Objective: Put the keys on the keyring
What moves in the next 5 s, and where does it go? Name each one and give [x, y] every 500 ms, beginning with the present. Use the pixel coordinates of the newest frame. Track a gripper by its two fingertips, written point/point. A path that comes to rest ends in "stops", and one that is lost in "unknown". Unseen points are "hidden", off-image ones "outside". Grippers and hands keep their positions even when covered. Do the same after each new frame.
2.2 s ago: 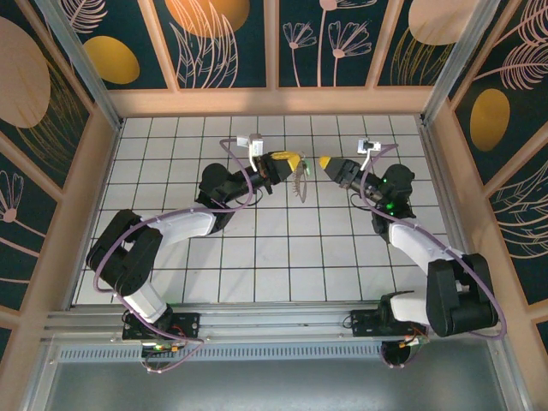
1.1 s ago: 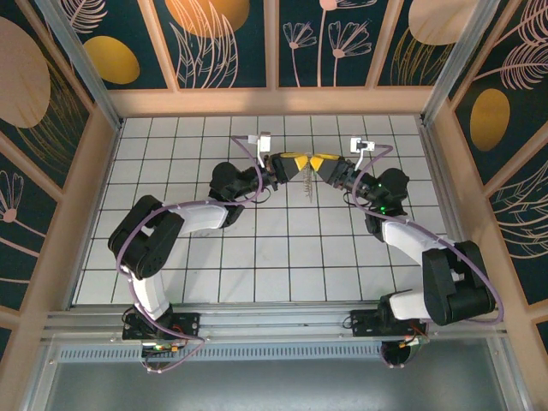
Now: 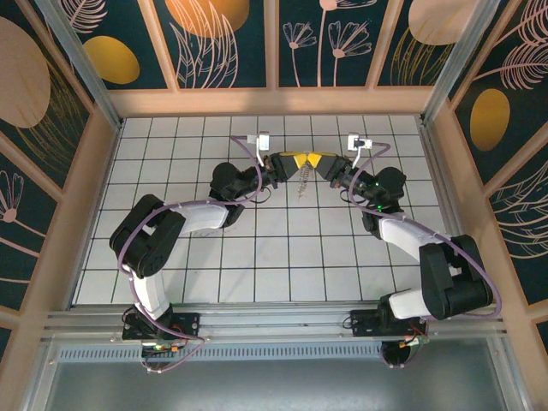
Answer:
metal key holder with rings: [304, 176] [306, 176] [308, 177] [307, 177] [301, 177] [296, 177] [294, 173] [290, 172] [287, 170] [285, 172] [288, 175]
key with green tag: [307, 168] [311, 171] [315, 174] [315, 175] [310, 173] [304, 170] [299, 166] [295, 164] [291, 164] [290, 165] [292, 169]
robot's left gripper: [306, 156]/[306, 156] [301, 151]/[304, 152] [291, 140]/[303, 136] [271, 133]/[283, 122] [259, 129]/[270, 116] [252, 132]/[266, 115] [249, 133]/[263, 114] [246, 128]/[263, 112] [253, 132]/[267, 127] [275, 146]/[279, 146] [281, 149]/[283, 149]
robot's right gripper: [311, 155]/[311, 155] [319, 152]/[319, 152] [320, 154]/[320, 154] [317, 158]/[317, 158] [311, 156]/[311, 156] [307, 156]/[307, 156] [300, 153]/[300, 153] [297, 151]/[297, 151] [292, 148]/[292, 148] [290, 153]/[290, 153] [293, 156]/[293, 156]

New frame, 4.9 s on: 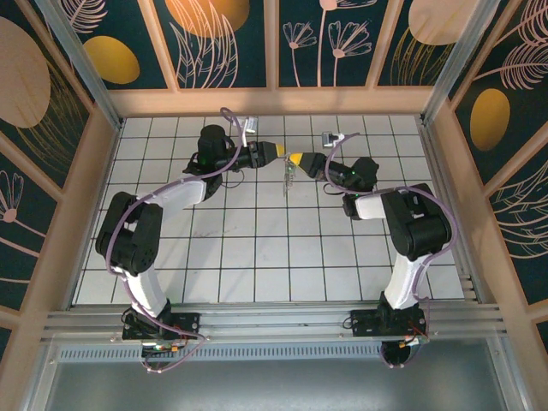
robot's left gripper: [280, 149]/[283, 149] [282, 152]/[285, 152] [288, 156]/[290, 155] [290, 154]/[290, 154] [292, 154]/[292, 154] [292, 153]/[292, 153] stops
robot's right gripper: [292, 156]/[292, 156] [293, 155]/[293, 155] [293, 155]/[293, 155] [294, 154]/[294, 154] [302, 156]/[302, 157] [300, 159]/[300, 160] [299, 160]/[299, 161] [295, 162]/[295, 162] [302, 161]/[303, 161] [307, 152]/[308, 152] [299, 154]/[300, 154]

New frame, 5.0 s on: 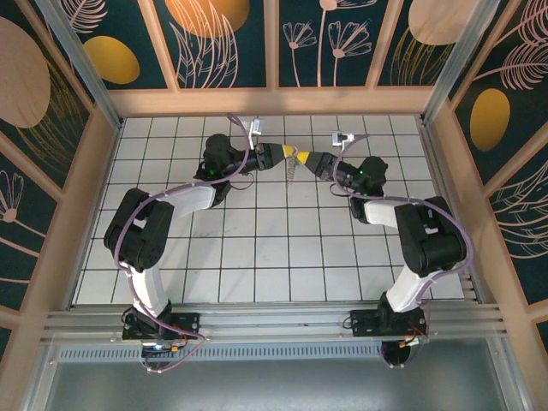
robot's right gripper: [299, 154]/[300, 154] [299, 155]/[299, 155] [295, 155]/[295, 155] [299, 159]/[299, 159] [309, 149]/[310, 149] [300, 134]/[300, 135] [295, 136]/[295, 137] [293, 135]/[293, 136] [292, 137]/[292, 137] [293, 143]/[293, 144] [296, 144]/[296, 144]

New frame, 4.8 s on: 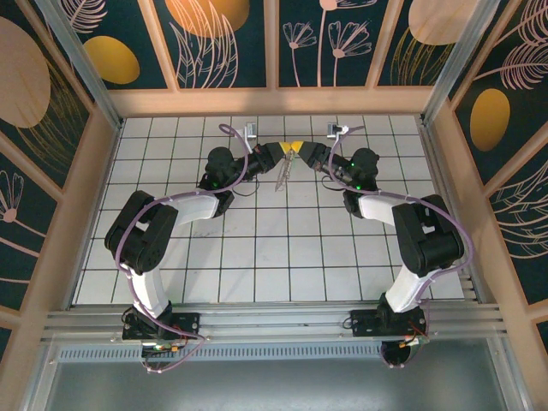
metal key holder with rings: [284, 169] [300, 162] [294, 163] [293, 163] [292, 164] [292, 164] [289, 164] [291, 164] [294, 164] [297, 164] [289, 161]
key with green tag: [291, 159] [303, 157] [298, 155] [296, 156] [295, 157] [295, 157] [294, 156] [295, 156] [297, 157] [299, 158] [294, 160]
robot's left gripper: [289, 146]/[289, 146] [281, 136]/[286, 135] [283, 135]/[288, 135] [286, 141]/[290, 140] [288, 139]/[290, 139] [289, 142]/[291, 142] [290, 144]/[291, 144] stops
robot's right gripper: [294, 144]/[294, 144] [304, 140]/[304, 140] [298, 141]/[298, 141] [295, 140]/[295, 140] [294, 141]/[294, 141] [294, 140]/[294, 140] [294, 139]/[294, 140] [297, 140]/[298, 141] [307, 151]/[308, 153] [301, 152]/[302, 153] [298, 154]/[298, 154]

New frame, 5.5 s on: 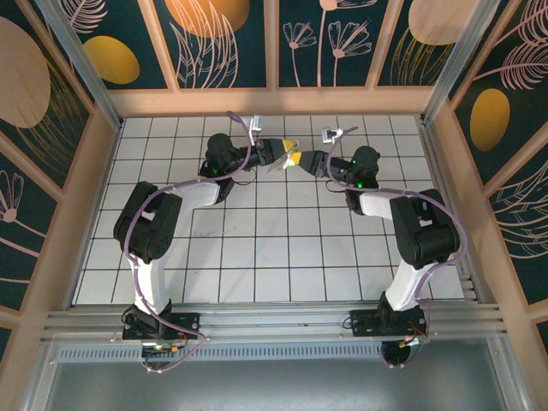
metal key holder with rings: [282, 158] [282, 158] [284, 160] [285, 159] [285, 159] [286, 161] [290, 164] [295, 161] stops
key with green tag: [289, 162] [290, 160] [292, 159] [292, 155] [293, 155] [294, 155] [294, 155] [300, 152] [303, 150] [300, 151] [298, 151]
robot's left gripper: [293, 144]/[293, 144] [292, 144]/[292, 144] [289, 146]/[290, 146] [289, 143]/[289, 143] [289, 142]/[289, 142] [289, 142]/[289, 142] [289, 142]/[289, 142] [286, 139]/[289, 138] [282, 126]/[288, 126] [288, 134]/[292, 135] [291, 136]/[293, 136]
robot's right gripper: [292, 156]/[292, 156] [290, 157]/[291, 157] [317, 145]/[319, 145] [304, 136]/[305, 137] [297, 135]/[299, 136] [295, 136]/[295, 137] [294, 137]/[294, 137] [298, 134]/[298, 134] [301, 132]/[301, 132] [300, 133]/[300, 133] [295, 133]/[295, 133]

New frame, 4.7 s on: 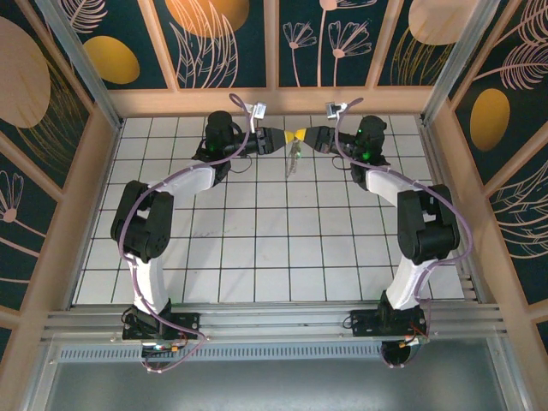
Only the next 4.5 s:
metal key holder with rings: [294, 158] [292, 159] [291, 160] [290, 159] [290, 159] [291, 161] [290, 162] [285, 161] [283, 155] [285, 159]
robot's right gripper: [297, 133]/[297, 133] [295, 133]/[295, 133] [295, 133]/[295, 133] [299, 132]/[300, 134] [310, 151]/[313, 152] [301, 158]/[306, 157] [300, 151]/[301, 150] [297, 153]/[297, 152] [293, 152]/[293, 152] [289, 152]/[290, 152]

